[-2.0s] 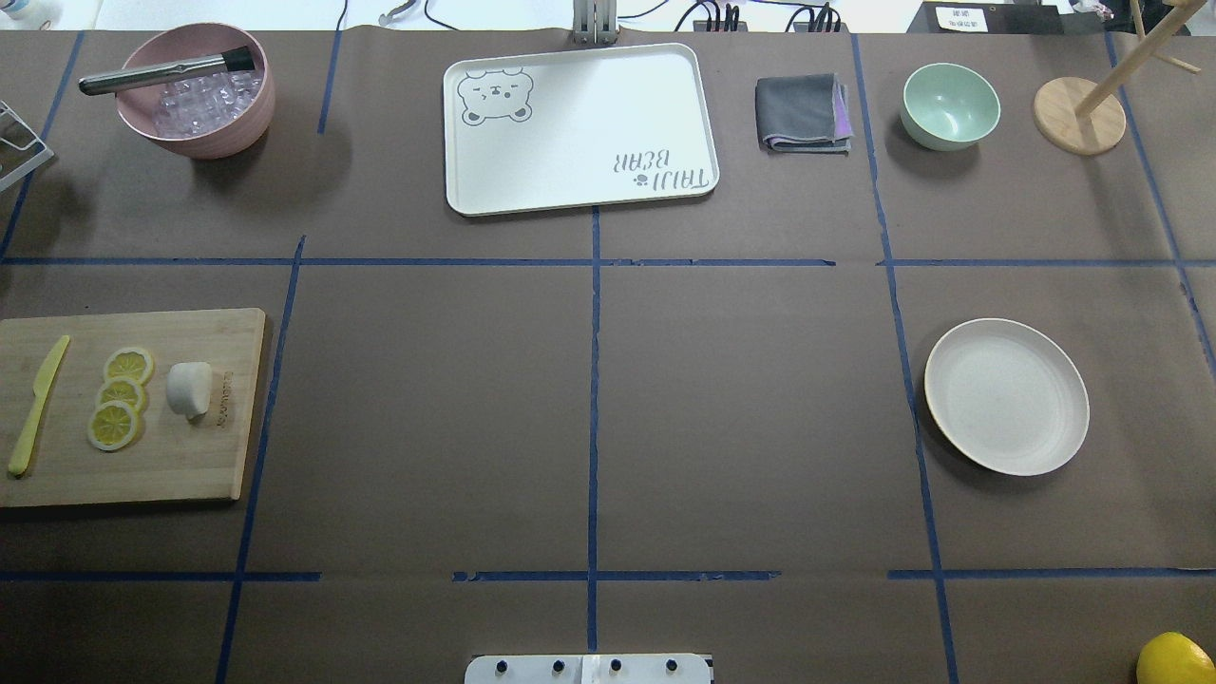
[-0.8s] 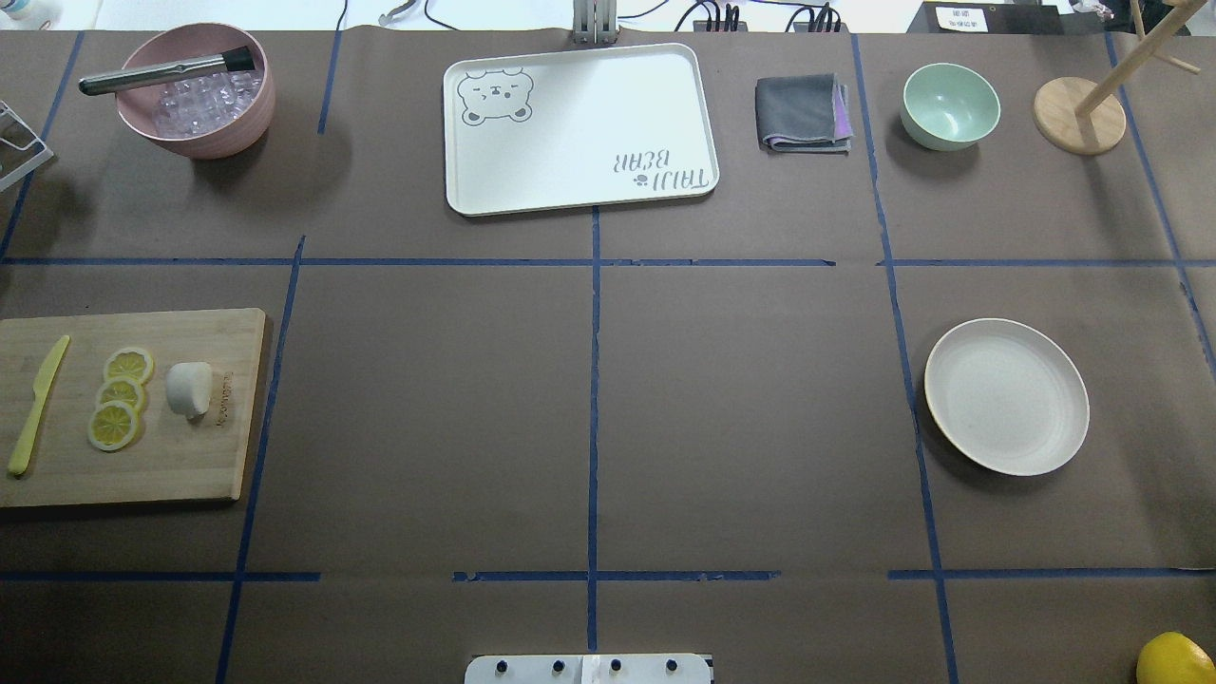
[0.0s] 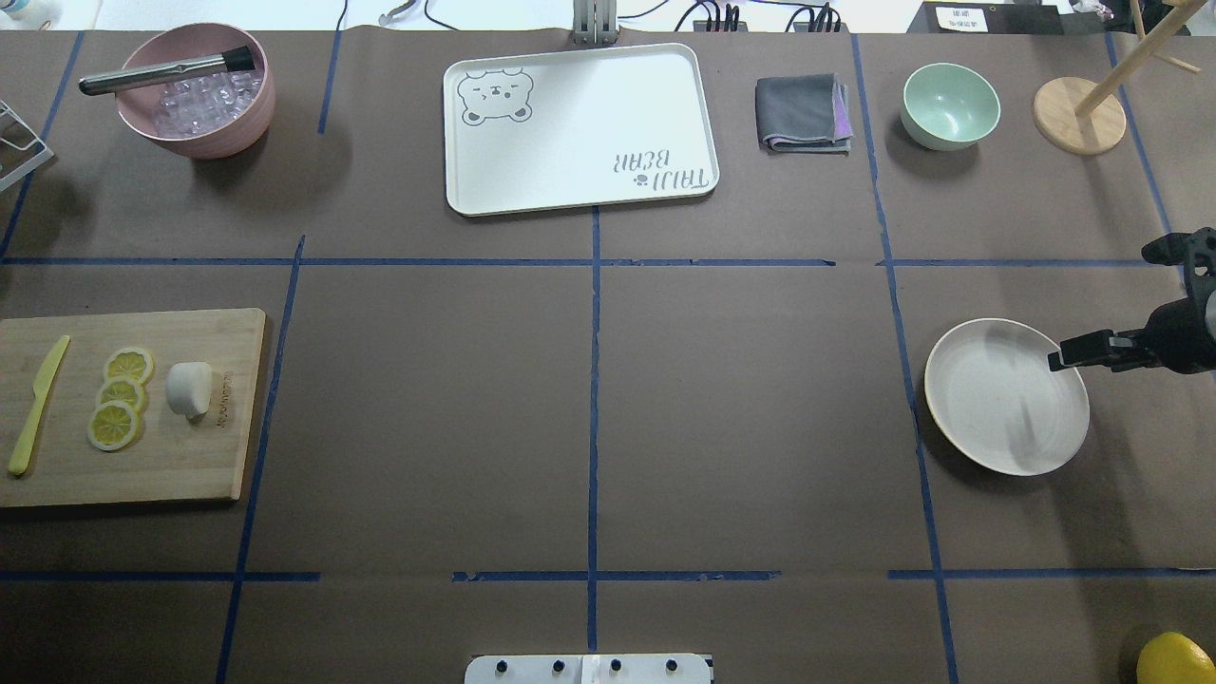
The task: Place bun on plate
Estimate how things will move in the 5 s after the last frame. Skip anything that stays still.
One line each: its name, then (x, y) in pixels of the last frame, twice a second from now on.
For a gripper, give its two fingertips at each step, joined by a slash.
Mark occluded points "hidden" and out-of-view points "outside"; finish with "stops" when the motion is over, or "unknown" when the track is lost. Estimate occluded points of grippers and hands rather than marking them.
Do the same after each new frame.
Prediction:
round white plate: (1005, 395) (1005, 395) (993, 394) (951, 381) (838, 353) (732, 342) (679, 358) (625, 374) (591, 384) stops
robot's right gripper: (1053, 361)/(1111, 362) (1045, 381)/(1095, 381) (1058, 386)/(1065, 386) (1036, 378)/(1039, 378) (930, 340)/(932, 340) (751, 344)/(754, 344) (674, 373)/(677, 373) (661, 374)/(691, 376) (743, 284)/(814, 288) (983, 207)/(1056, 197) outside

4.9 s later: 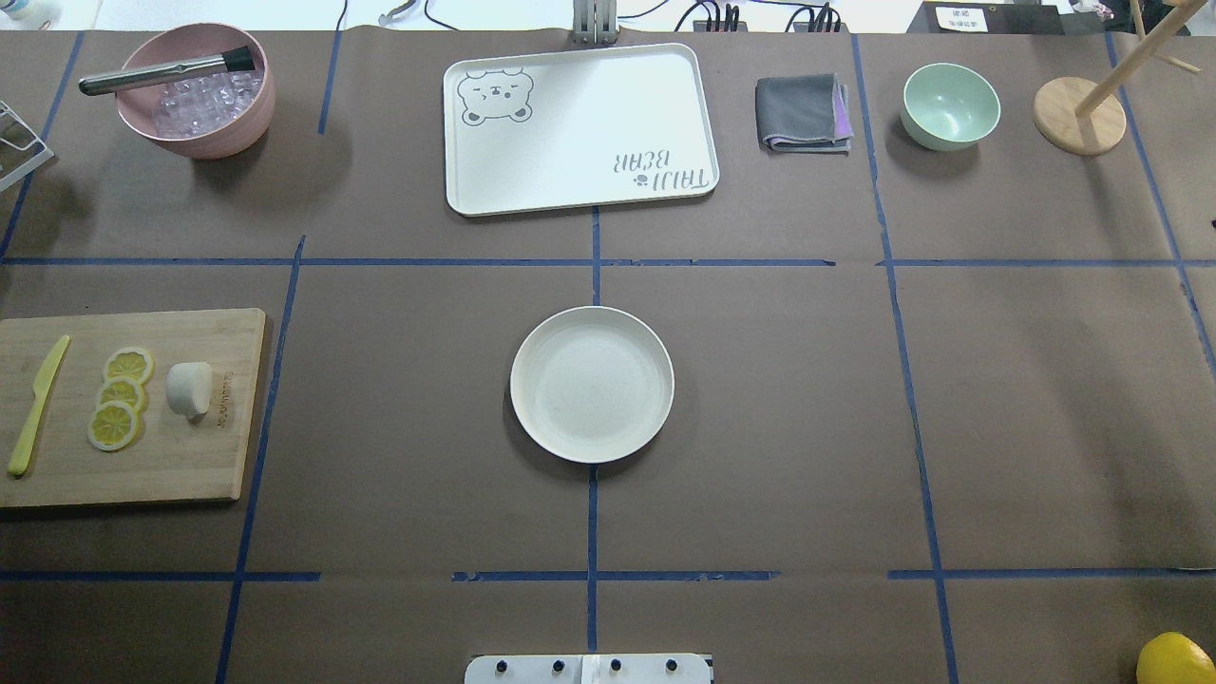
white bun: (188, 388) (188, 388) (188, 388) (188, 388) (188, 388) (197, 387) (230, 371) (384, 342) (543, 364) (581, 382) (583, 388)
robot's left gripper: outside outside outside (95, 344)/(168, 343) (152, 389)/(221, 387) (181, 398)/(214, 398) (226, 377)/(242, 377) (371, 344)/(389, 343) (550, 371)/(569, 369) (574, 398)/(603, 396) (536, 382)/(609, 377)

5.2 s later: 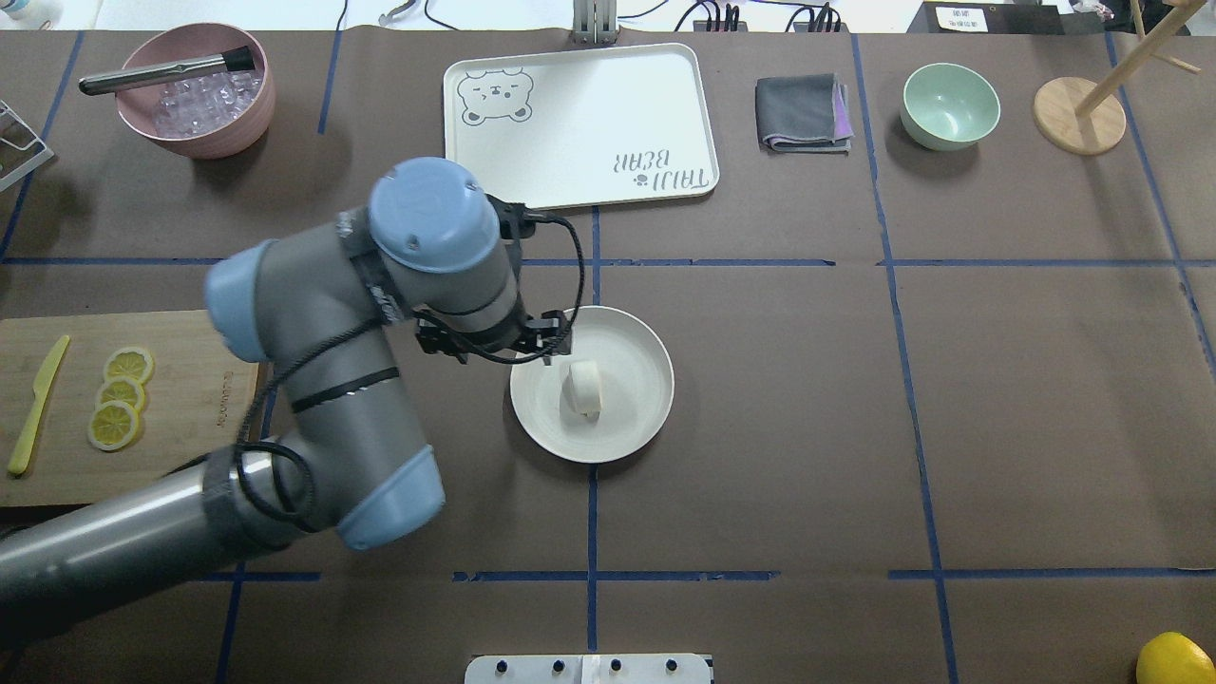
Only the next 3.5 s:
robot's left gripper: (465, 353)/(541, 355) (172, 271)/(246, 291) outside outside outside stops

